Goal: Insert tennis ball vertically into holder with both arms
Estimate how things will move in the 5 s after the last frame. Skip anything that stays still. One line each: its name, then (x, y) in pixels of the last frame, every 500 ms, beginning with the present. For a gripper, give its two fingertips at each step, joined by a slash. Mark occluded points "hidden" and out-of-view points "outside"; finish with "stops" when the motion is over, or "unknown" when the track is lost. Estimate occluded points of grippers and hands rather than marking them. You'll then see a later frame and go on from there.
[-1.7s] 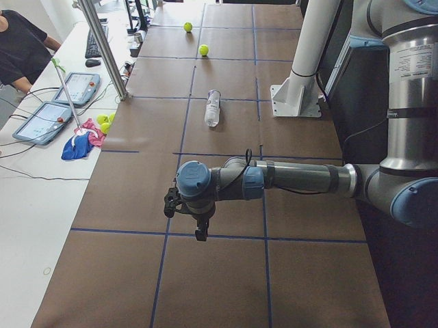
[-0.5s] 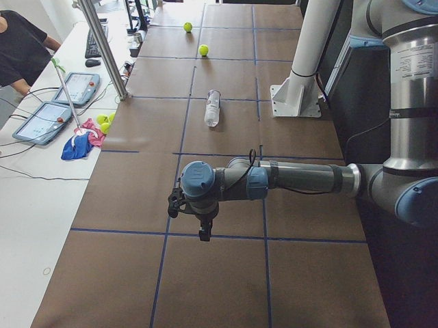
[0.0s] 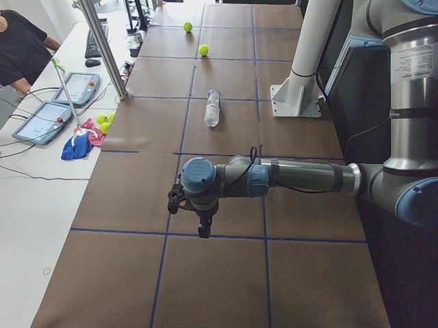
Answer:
robot's left gripper: (208, 233)/(212, 208) (198, 220)/(206, 198) (187, 186)/(201, 170) (188, 145)/(203, 134) (200, 107)/(216, 100) (203, 93)/(219, 93) (205, 90)/(221, 92) (206, 92)/(221, 95) (208, 95)/(223, 97) stops

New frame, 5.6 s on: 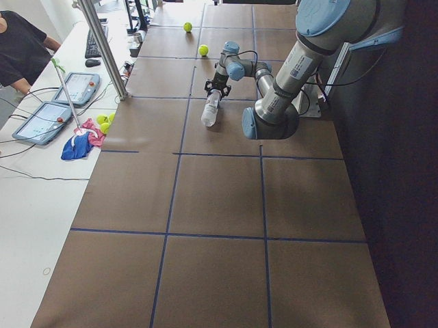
clear tennis ball can: (211, 108) (208, 91) (206, 79) (207, 76) (208, 73) (210, 73) (213, 76) (213, 79) (213, 82) stops
robot's left gripper: (208, 97)/(219, 100) (202, 81)/(213, 84) (197, 58)/(208, 58) (195, 51)/(206, 46) (198, 55)/(209, 49) (202, 59)/(212, 53) (204, 63)/(214, 57) (204, 68)/(215, 61) stops
robot's right gripper: (216, 4)/outside (216, 4)/outside (216, 4)/outside (216, 4)/outside (216, 4)/outside (215, 5)/(212, 1) (210, 12)/(208, 7) (207, 16)/(203, 12) (205, 17)/(200, 13) (205, 18)/(199, 14) (205, 22)/(200, 18)

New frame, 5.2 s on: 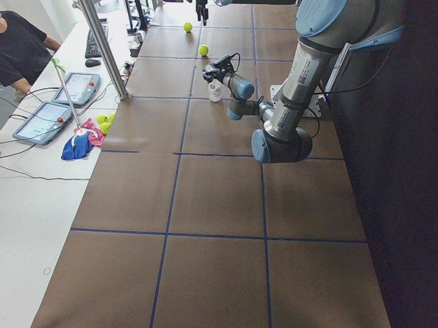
yellow tennis ball: (203, 50) (203, 50) (203, 50) (203, 50) (203, 49) (203, 46) (202, 43) (204, 47) (209, 54) (212, 62) (214, 73)
robot's right gripper: (204, 26)/(200, 22) (204, 39)/(201, 33) (207, 44)/(204, 39) (206, 50)/(202, 44) (206, 53)/(203, 48) (203, 50)/(201, 45) (201, 44)/(200, 40) (205, 48)/(206, 45) (211, 57)/(212, 54) (213, 62)/(214, 59) (214, 62)/(214, 57)

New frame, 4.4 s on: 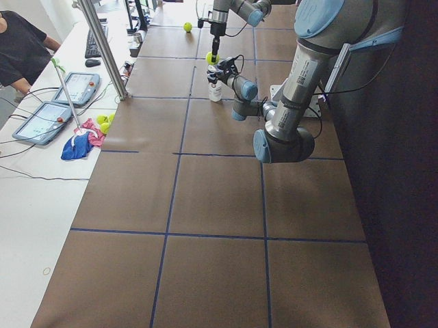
yellow tennis ball: (212, 59) (214, 70) (215, 82) (216, 93) stops
robot's right gripper: (213, 61)/(213, 58) (214, 62)/(214, 57) (213, 60)/(213, 55) (207, 54)/(209, 50) (197, 40)/(197, 33) (196, 33)/(193, 25) (192, 28)/(188, 19) (192, 23)/(188, 14) (192, 24)/(188, 16) (191, 26)/(187, 17) (190, 28)/(186, 19)

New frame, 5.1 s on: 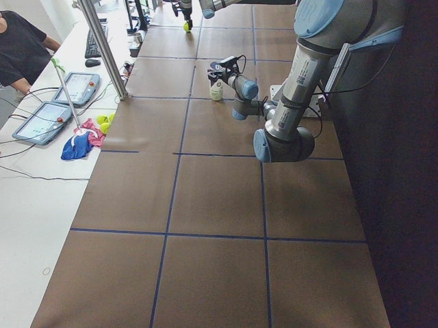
yellow tennis ball: (188, 27) (188, 27) (190, 28) (200, 33) (209, 39) (216, 47) (216, 65) (216, 83) stops
robot's left gripper: (208, 71)/(222, 65) (208, 71)/(222, 65) (208, 71)/(222, 65) (208, 71)/(222, 65) (209, 71)/(222, 65) (209, 71)/(222, 64) (208, 71)/(222, 64) (209, 71)/(222, 65) (209, 71)/(222, 64) (210, 62)/(223, 55) (205, 55)/(219, 48)
robot's right gripper: (190, 29)/(186, 20) (190, 30)/(186, 22) (187, 28)/(184, 22) (195, 23)/(193, 18) (211, 40)/(211, 36) (216, 51)/(217, 48) (213, 58)/(214, 54) (213, 59)/(214, 55) (212, 60)/(214, 54) (208, 55)/(210, 50) (195, 34)/(198, 30)

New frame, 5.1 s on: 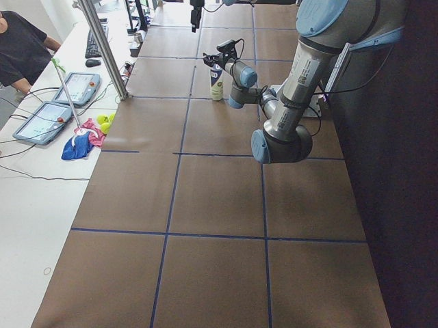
robot's left gripper: (203, 54)/(217, 47) (180, 71)/(192, 62) (157, 101)/(166, 88) (137, 125)/(145, 110) (134, 159)/(145, 143) (146, 188)/(154, 170) (155, 213)/(162, 191) (163, 220)/(169, 196) (175, 230)/(180, 205) (187, 239)/(191, 214) (187, 230)/(193, 205)
robot's right gripper: (194, 31)/(197, 28) (189, 20)/(191, 15) (183, 15)/(185, 9) (177, 9)/(178, 4) (180, 1)/outside outside (195, 3)/outside (203, 5)/outside (214, 3)/outside (219, 3)/outside (219, 3)/outside

